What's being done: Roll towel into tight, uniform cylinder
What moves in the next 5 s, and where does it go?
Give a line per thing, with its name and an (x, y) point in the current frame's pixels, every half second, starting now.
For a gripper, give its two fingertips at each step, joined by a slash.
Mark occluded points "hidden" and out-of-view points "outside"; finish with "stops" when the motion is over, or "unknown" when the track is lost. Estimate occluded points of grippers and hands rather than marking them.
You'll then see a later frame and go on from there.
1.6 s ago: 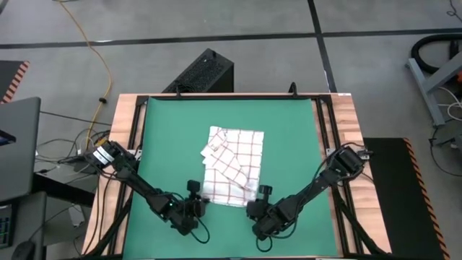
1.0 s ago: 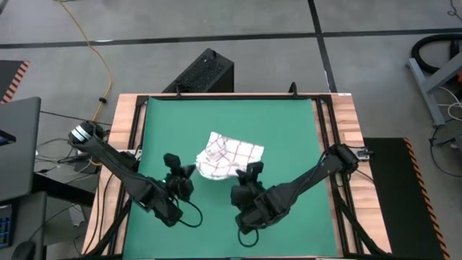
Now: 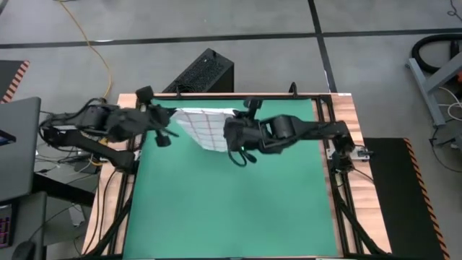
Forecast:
white towel with red checks: (208, 129) (212, 125) (216, 122) (220, 119) (224, 145) (226, 167) (227, 172) (230, 176) stops
robot's left gripper: (176, 107)/(176, 107) (188, 86)/(188, 86) (190, 57)/(190, 57) (191, 124)/(191, 124) (196, 172)/(196, 172) (194, 193)/(194, 193) (196, 199)/(196, 199) (199, 195)/(199, 195) (196, 197)/(196, 197) (199, 200)/(199, 200) (202, 192)/(202, 192)
robot's right gripper: (234, 112)/(234, 111) (237, 85)/(237, 85) (240, 65)/(240, 64) (230, 138)/(230, 137) (230, 190)/(230, 189) (235, 209)/(235, 208) (236, 215)/(236, 214) (228, 208)/(228, 207) (226, 220)/(226, 219) (231, 216)/(231, 215) (239, 219)/(239, 218)

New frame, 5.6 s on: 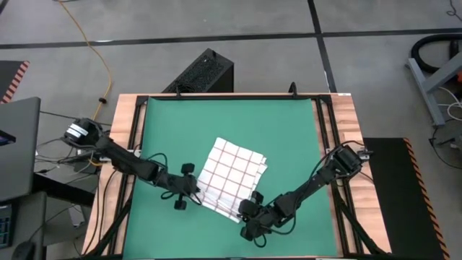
robot's right gripper: (240, 216)/(240, 215) (241, 216)/(241, 215) (241, 216)/(241, 215) (241, 216)/(241, 215) (242, 213)/(242, 210) (241, 214)/(244, 205) (236, 213)/(239, 205) (242, 212)/(246, 204) (237, 212)/(239, 205) (241, 204)/(242, 203) (244, 202)/(245, 200)

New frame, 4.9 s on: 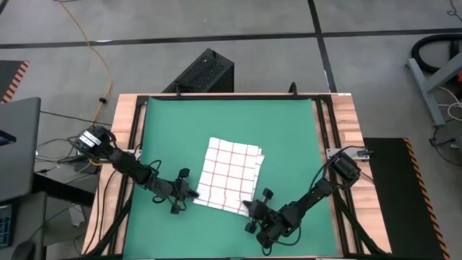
robot's right gripper: (244, 202)/(244, 201) (237, 213)/(238, 208) (238, 219)/(241, 206) (242, 214)/(246, 203) (245, 206)/(246, 203) (245, 207)/(246, 205) (245, 208)/(245, 206) (244, 208)/(245, 206) (246, 201)/(247, 199) (247, 195)/(248, 194) (246, 189)/(248, 188)

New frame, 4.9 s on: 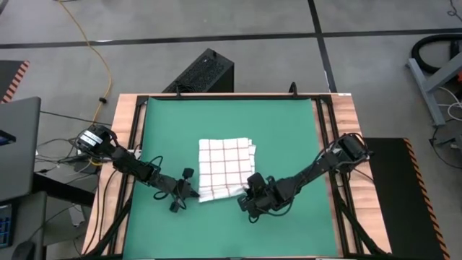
robot's left gripper: (197, 197)/(197, 197) (196, 199)/(196, 199) (206, 207)/(206, 207) (213, 191)/(213, 191) (209, 184)/(209, 184) (205, 182)/(205, 182) (205, 183)/(205, 183) (205, 183)/(205, 183) (205, 185)/(205, 185) (211, 183)/(211, 183) (214, 183)/(214, 183)
robot's right gripper: (246, 190)/(248, 189) (247, 184)/(248, 183) (248, 183)/(249, 182) (248, 183)/(250, 182) (248, 183)/(250, 182) (245, 182)/(248, 179) (253, 178)/(257, 173) (249, 181)/(250, 178) stops

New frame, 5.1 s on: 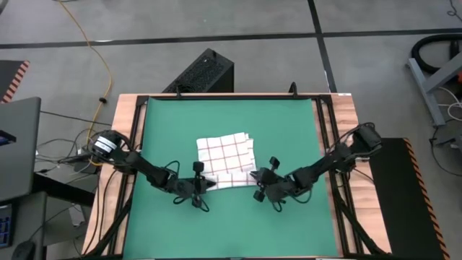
white towel with red checks: (226, 161) (226, 161) (226, 161) (225, 161) (227, 164) (229, 168) (231, 171) (229, 172) (227, 172) (223, 173) (222, 173)
robot's left gripper: (213, 183)/(213, 183) (211, 184)/(211, 184) (210, 184)/(210, 184) (210, 184)/(210, 184) (211, 187)/(211, 187) (213, 188)/(213, 188) (214, 186)/(214, 186) (211, 191)/(211, 191) (210, 193)/(210, 193) (207, 199)/(207, 199) (202, 196)/(202, 196)
robot's right gripper: (249, 174)/(250, 172) (246, 190)/(245, 183) (250, 186)/(249, 175) (252, 181)/(252, 174) (253, 188)/(253, 186) (256, 194)/(256, 191) (257, 195)/(256, 193) (253, 187)/(253, 185) (249, 179)/(249, 178) (248, 183)/(249, 182) (248, 183)/(248, 181)

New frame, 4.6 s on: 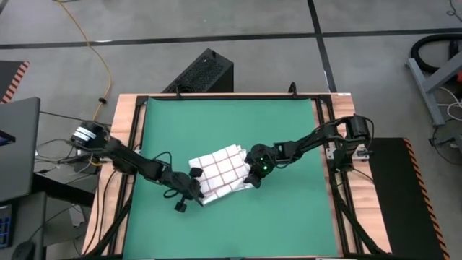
robot's left gripper: (205, 198)/(205, 198) (204, 200)/(204, 200) (212, 206)/(212, 206) (212, 206)/(212, 206) (209, 196)/(209, 196) (206, 188)/(206, 188) (200, 185)/(200, 185) stops
robot's right gripper: (248, 183)/(249, 182) (248, 183)/(248, 181) (248, 183)/(248, 181) (248, 182)/(248, 181) (247, 182)/(248, 181) (247, 182)/(248, 181) (246, 182)/(247, 180) (245, 176)/(246, 173) (243, 170)/(244, 164) (238, 164)/(239, 158) (240, 175)/(240, 174)

